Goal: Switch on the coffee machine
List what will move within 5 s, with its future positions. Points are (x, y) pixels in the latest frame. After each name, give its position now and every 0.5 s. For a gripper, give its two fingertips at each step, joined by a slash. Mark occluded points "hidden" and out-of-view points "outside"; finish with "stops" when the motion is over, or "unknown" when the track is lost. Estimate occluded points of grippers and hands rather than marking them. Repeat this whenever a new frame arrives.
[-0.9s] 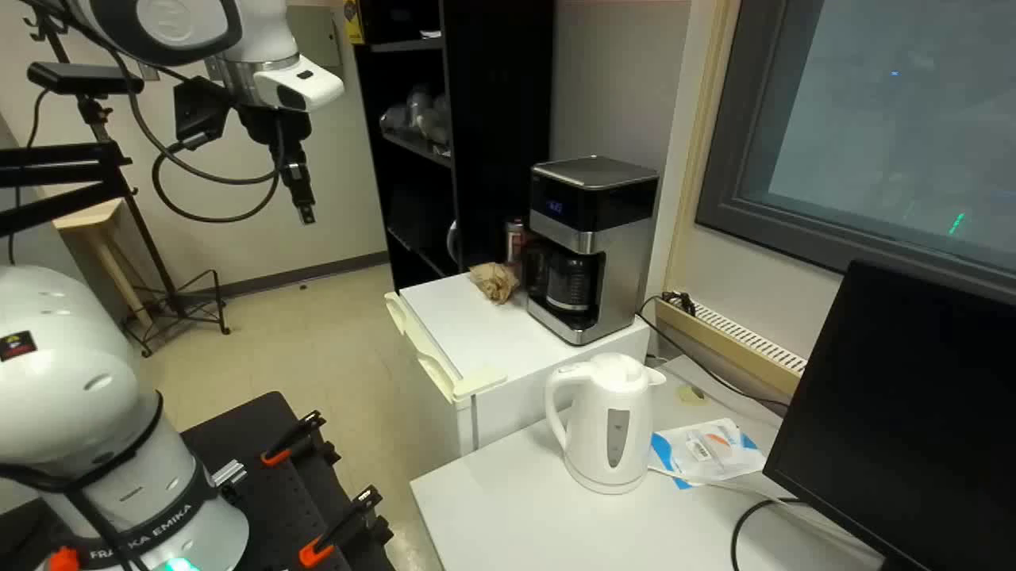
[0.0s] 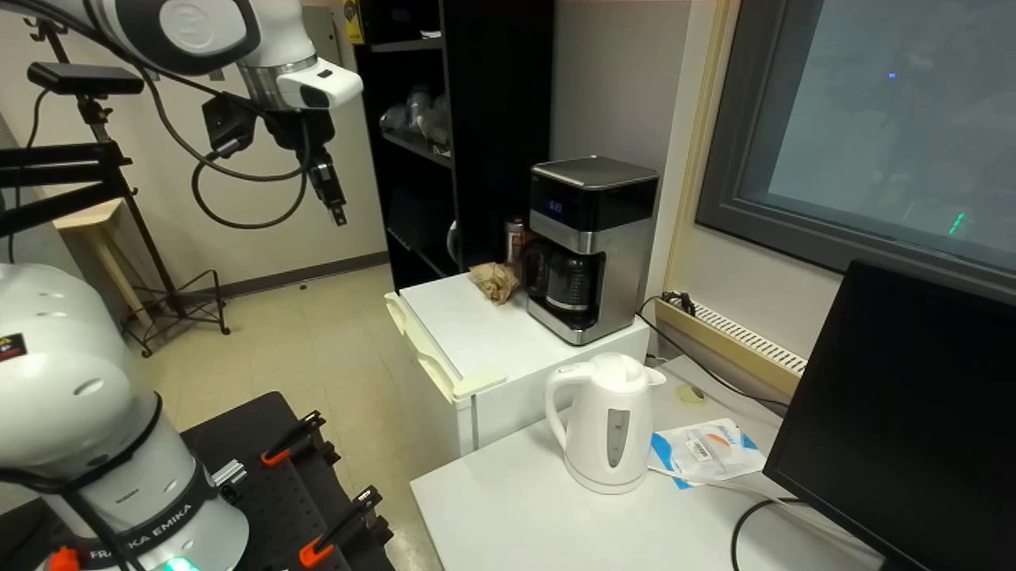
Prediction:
gripper: (343, 225)/(328, 199) (401, 226)/(377, 216) (448, 209)/(424, 216) (483, 196)/(477, 200) (504, 189)/(503, 190) (507, 187)/(507, 187) (511, 197)/(510, 197) (520, 220)/(520, 221) (519, 218)/(519, 218) (522, 215)/(521, 216) (527, 223)/(526, 223)

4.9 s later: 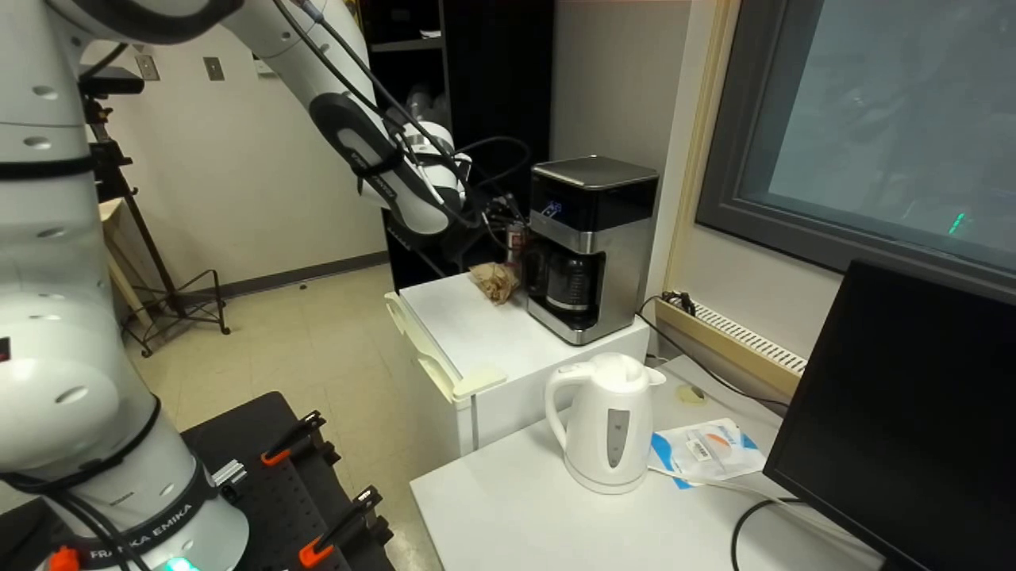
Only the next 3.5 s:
gripper: (527, 222)/(526, 222) (528, 225)/(528, 225) (531, 222)/(530, 222) (531, 223)/(530, 224) (531, 223)/(530, 224) (528, 216)/(528, 216) (513, 212)/(513, 212) (496, 212)/(496, 213)

